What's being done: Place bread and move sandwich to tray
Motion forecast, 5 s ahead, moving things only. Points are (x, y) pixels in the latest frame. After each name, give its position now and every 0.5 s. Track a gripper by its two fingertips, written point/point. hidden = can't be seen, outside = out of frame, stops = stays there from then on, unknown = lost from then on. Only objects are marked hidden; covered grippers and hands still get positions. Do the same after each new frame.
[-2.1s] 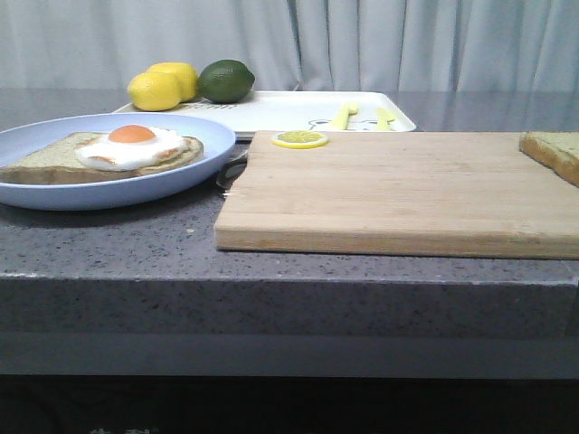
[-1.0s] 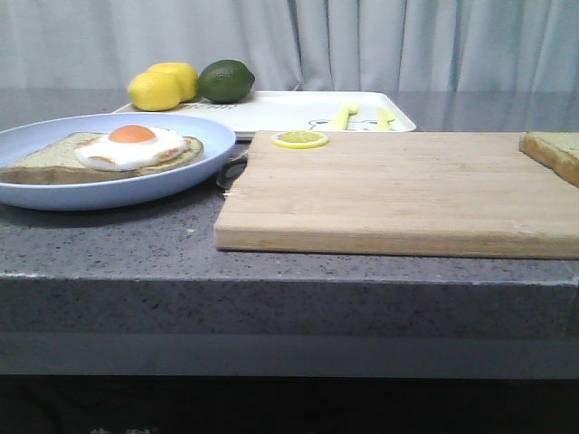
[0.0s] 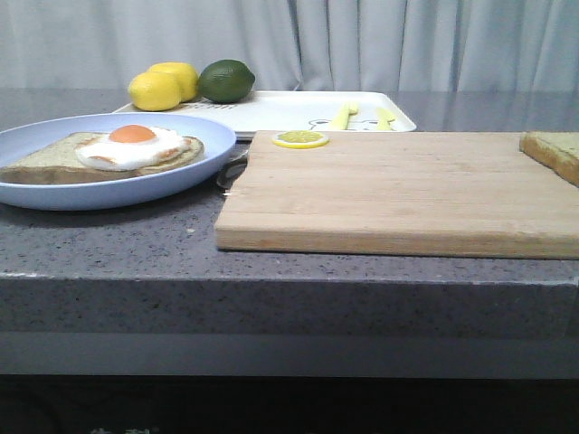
plain bread slice: (559, 153) (559, 153) (559, 153) (559, 153) (559, 153) (560, 144) (562, 123) (544, 129) (436, 21) (135, 32) (92, 98)
robot's right gripper: outside outside outside outside outside outside outside outside outside outside (179, 86)/(184, 94)

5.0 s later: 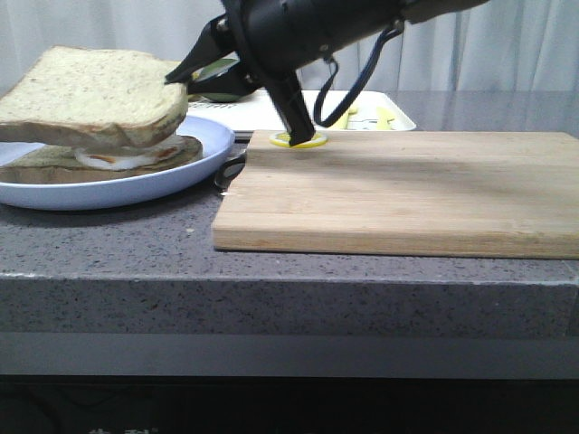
plain bread slice: (92, 99) (89, 120) (92, 127) (92, 127) (92, 127) (92, 127) (92, 127) (92, 127) (91, 126) (89, 126) (85, 121)
fried egg: (131, 148) (131, 148) (131, 148) (131, 148) (131, 148) (131, 148) (131, 148) (131, 148) (130, 148) (126, 149) (117, 148)
robot's left gripper: outside outside outside outside outside outside outside outside outside/(4, 146) outside outside/(2, 166)
robot's right gripper: (179, 86)/(184, 94) (176, 95)/(185, 111) (196, 93)/(212, 119) (345, 72)/(351, 75) outside outside outside outside stops

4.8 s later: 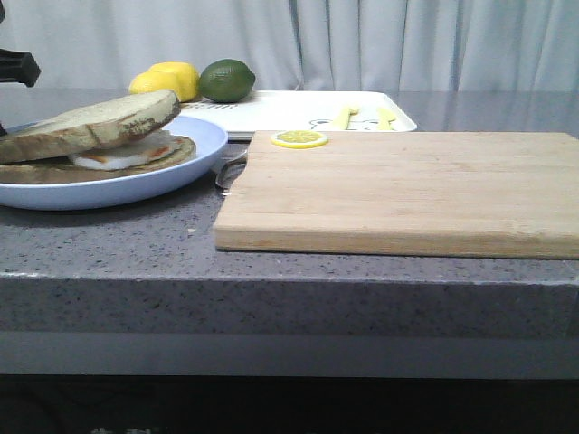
plain bread slice: (88, 126) (80, 111) (101, 9) (204, 51) (233, 72) (243, 81) stops
light blue plate: (97, 162) (87, 146) (125, 39) (209, 74) (236, 92) (248, 104) stops
toasted bread slice: (95, 161) (86, 154) (120, 40) (210, 84) (239, 98) (248, 102) stops
fried egg: (124, 149) (106, 144) (153, 31) (236, 78) (257, 92) (267, 97) stops
robot's left gripper: outside/(3, 167) outside outside (144, 46)/(146, 45) (174, 101)/(175, 99) (175, 103)/(191, 90) (179, 3)/(180, 2) outside outside outside outside

